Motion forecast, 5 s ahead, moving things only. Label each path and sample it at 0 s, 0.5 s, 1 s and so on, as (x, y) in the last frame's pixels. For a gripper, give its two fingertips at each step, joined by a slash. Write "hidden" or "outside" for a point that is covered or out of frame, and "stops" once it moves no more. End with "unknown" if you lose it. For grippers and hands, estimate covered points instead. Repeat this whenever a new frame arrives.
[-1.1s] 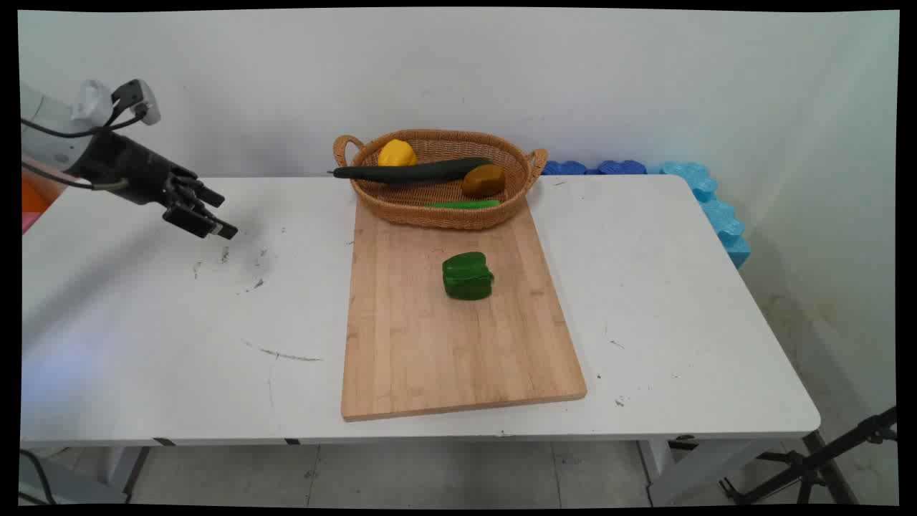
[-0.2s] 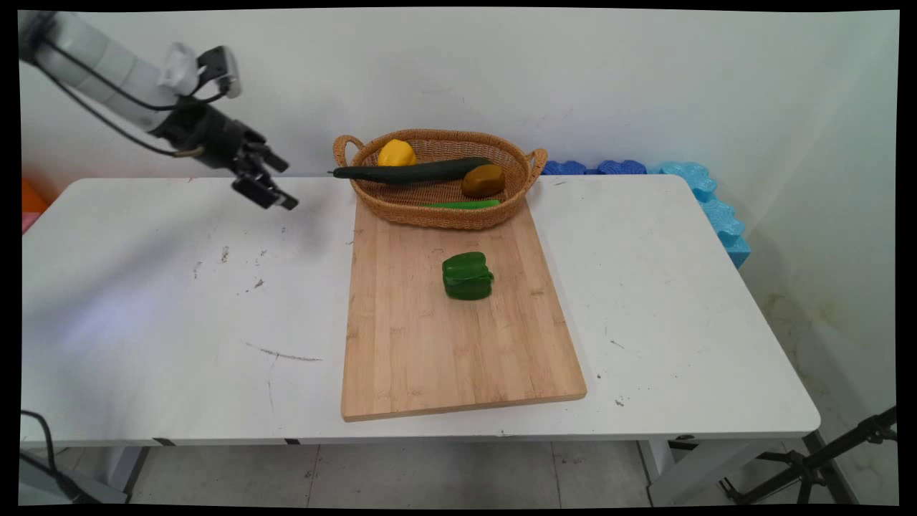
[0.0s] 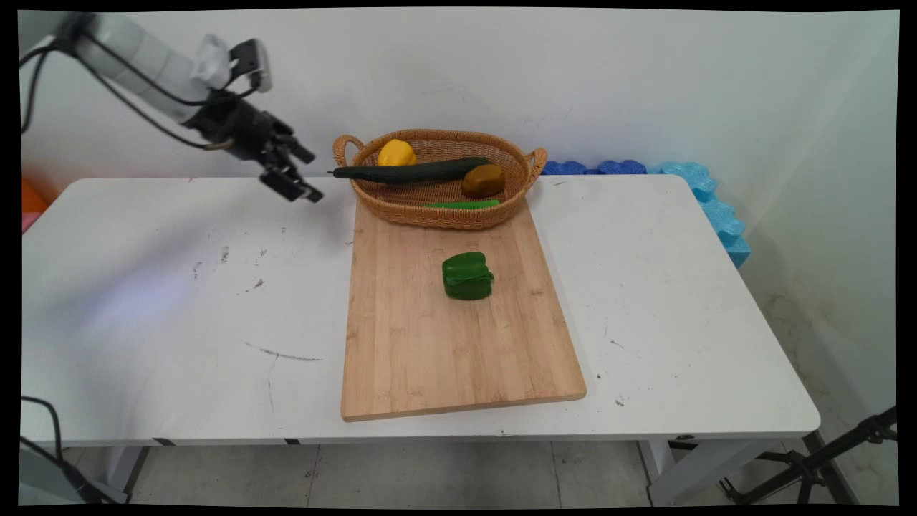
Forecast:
brown kiwi fruit: (484, 181) (484, 181) (484, 181) (484, 181) (484, 181) (484, 181) (484, 177) (482, 168) (481, 159) (472, 163) (463, 191)
black robot gripper: (318, 198)/(311, 159) (374, 181)/(371, 143) (425, 171)/(423, 137) (462, 177)/(463, 148) (481, 189)/(485, 163) (487, 193)/(487, 164) (491, 190)/(486, 162) (490, 180)/(484, 154) (489, 170)/(482, 146) (482, 173)/(474, 148) (473, 203)/(465, 175)

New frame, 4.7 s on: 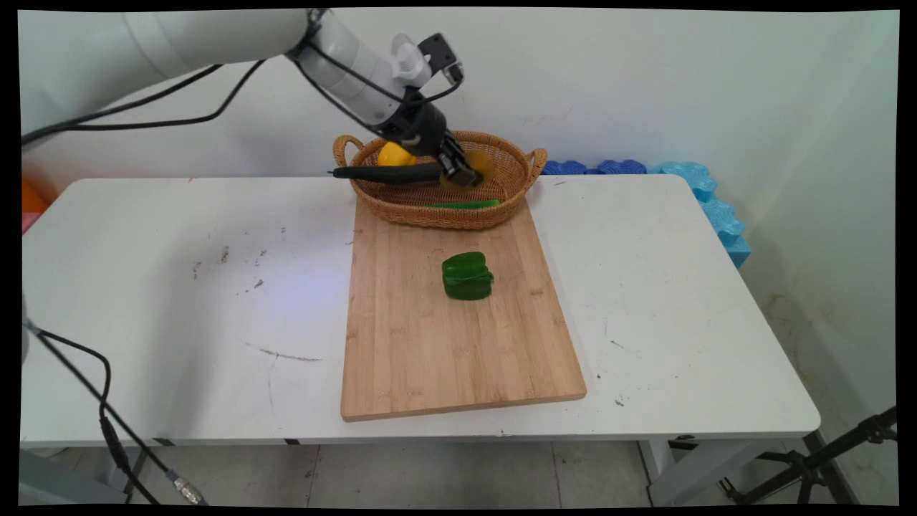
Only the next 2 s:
brown kiwi fruit: (464, 171) (463, 210) (463, 262) (467, 303) (472, 329)
black robot gripper: (476, 182)/(467, 155) (472, 223)/(464, 194) (473, 275)/(464, 245) (476, 316)/(466, 284) (479, 343)/(471, 310)

